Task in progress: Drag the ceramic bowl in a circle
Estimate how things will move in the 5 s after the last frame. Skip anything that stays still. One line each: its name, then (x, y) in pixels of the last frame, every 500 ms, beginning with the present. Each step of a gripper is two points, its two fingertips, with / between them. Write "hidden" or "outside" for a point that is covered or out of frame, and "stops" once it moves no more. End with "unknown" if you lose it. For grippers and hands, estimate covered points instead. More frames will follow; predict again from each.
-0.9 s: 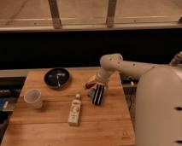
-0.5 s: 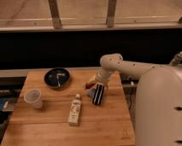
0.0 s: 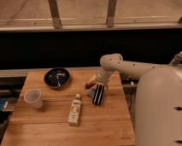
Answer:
dark ceramic bowl: (57, 78) (57, 78) (57, 78) (57, 78) (57, 78) (57, 78) (57, 78) (57, 78) (57, 78) (56, 81) (61, 87)
robot's right gripper: (89, 84)/(105, 89) (89, 84)/(105, 89) (89, 85)/(105, 89) (85, 82)/(101, 85) (73, 75)/(89, 76) (66, 73)/(82, 72) (65, 73)/(81, 72) (56, 74)/(71, 73) (59, 79)/(70, 78) (65, 81)/(68, 81) (76, 84)/(77, 84)

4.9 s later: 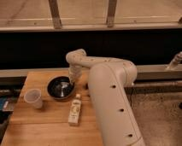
dark ceramic bowl: (61, 88) (63, 83) (65, 78) (59, 78) (56, 84) (65, 86) (70, 83) (62, 79) (54, 81) (54, 83) (59, 81)
robot's right gripper: (72, 84)/(73, 84) (84, 81)/(85, 81) (82, 75)/(83, 75) (69, 72)/(70, 71) (64, 77)/(65, 77) (77, 83)/(78, 82) (83, 79)/(84, 79) (73, 74)/(74, 74) (64, 74)/(64, 74) (66, 81)/(67, 81) (77, 83)/(78, 83)

